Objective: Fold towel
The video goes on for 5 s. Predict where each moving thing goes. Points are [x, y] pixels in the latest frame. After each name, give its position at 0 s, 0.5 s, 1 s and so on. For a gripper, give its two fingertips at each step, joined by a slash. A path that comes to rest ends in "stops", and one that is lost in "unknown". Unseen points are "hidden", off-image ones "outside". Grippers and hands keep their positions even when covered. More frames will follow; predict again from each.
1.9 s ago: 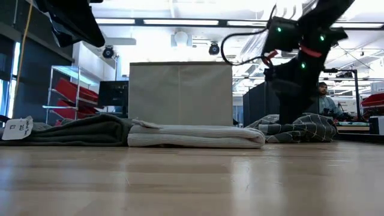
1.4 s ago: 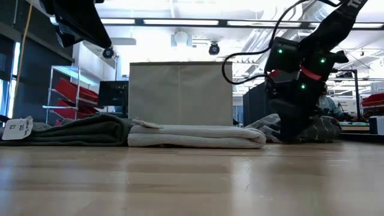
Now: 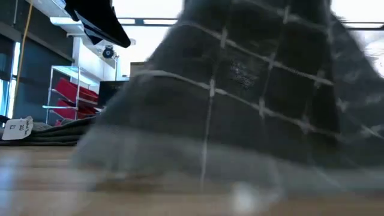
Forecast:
gray checked towel: [258, 96] [253, 109] [249, 121] [246, 129] stops
left gripper: [128, 47]/[95, 44] [128, 46]/[94, 44] [129, 45]/[92, 43] [137, 51]/[94, 53] [157, 58]/[101, 68] [174, 47]/[106, 60] [200, 101]/[137, 88] [223, 91]/[203, 102] [207, 94]/[186, 98] [187, 73]/[151, 65] [167, 51]/[117, 33]
right gripper: outside outside outside [248, 30]/[256, 36] [265, 18]/[272, 26] [298, 12]/[303, 7] [310, 12]/[316, 7] [308, 11]/[314, 7] [306, 11]/[312, 7] outside outside

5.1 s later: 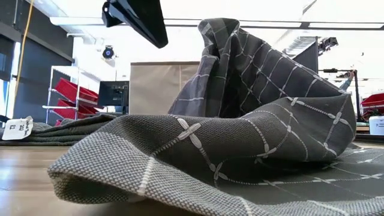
left gripper: [163, 47]/[110, 26] [147, 40]/[92, 37] [132, 41]/[74, 49] [150, 69]/[79, 62] [140, 74]/[66, 63] [130, 79]/[59, 63] [131, 88]/[74, 64] [116, 94]/[89, 62] [101, 99]/[105, 59] [97, 102]/[108, 59] [98, 104]/[108, 59]
right gripper: outside outside [229, 11]/[257, 10] [222, 21]/[240, 24] [216, 27]/[232, 30] [212, 20]/[241, 22] [215, 15]/[251, 16] [217, 28]/[241, 29] [220, 41]/[231, 42] [228, 19]/[254, 15] [215, 30]/[229, 28]

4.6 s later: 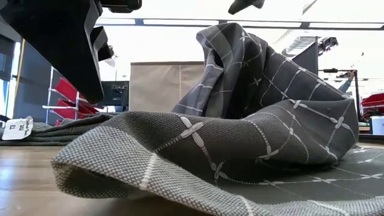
gray checked towel: [247, 130] [247, 130] [246, 128] [261, 117] [266, 117] [267, 117] [267, 117] [267, 117] [270, 109] [273, 78] [261, 72]
left gripper: [97, 103]/[108, 59] [98, 104]/[108, 59] [96, 103]/[103, 58] [168, 102]/[111, 88] [179, 76]/[104, 89] [182, 106]/[156, 96] [157, 139]/[129, 129] [165, 144]/[155, 144] [171, 108]/[165, 109] outside outside
right gripper: [230, 13]/[260, 7] [211, 35]/[221, 33] [228, 29]/[234, 28] outside outside outside outside outside outside outside outside

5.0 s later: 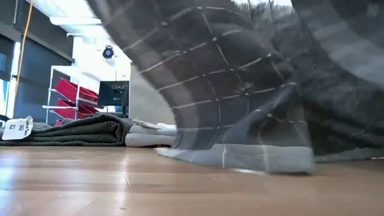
gray checked towel: [261, 72] [231, 81] [248, 102] [264, 123] [250, 134] [237, 145] [231, 150] [231, 151] [231, 151] [235, 146] [254, 122]
left gripper: outside outside outside [180, 60]/[173, 64] [119, 62]/[106, 60] [57, 64]/[39, 56] outside outside outside outside outside
right gripper: outside outside outside outside outside [335, 23]/[358, 4] outside outside [107, 92]/[103, 50] [45, 213]/[35, 198] outside

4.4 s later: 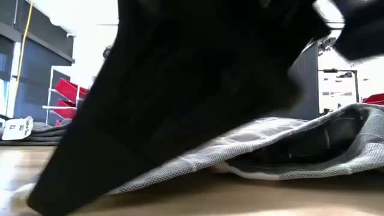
gray checked towel: [231, 151] [250, 127] [269, 104] [261, 104] [258, 105] [261, 105] [263, 105] [261, 105] [251, 82] [273, 57] [259, 56]
left gripper: outside outside outside outside [99, 88]/[39, 81] [125, 117]/[85, 113] [144, 146]/[128, 143] [133, 153]/[127, 151] outside outside outside

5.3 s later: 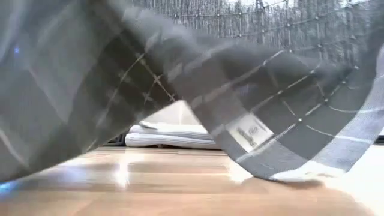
gray checked towel: [198, 69] [237, 75] [237, 75] hidden hidden hidden hidden hidden hidden hidden hidden
right gripper: outside outside outside outside outside [230, 10]/[227, 5] [247, 21]/[205, 10] [264, 27]/[184, 12] [261, 27]/[176, 4] [252, 36]/[169, 1] outside

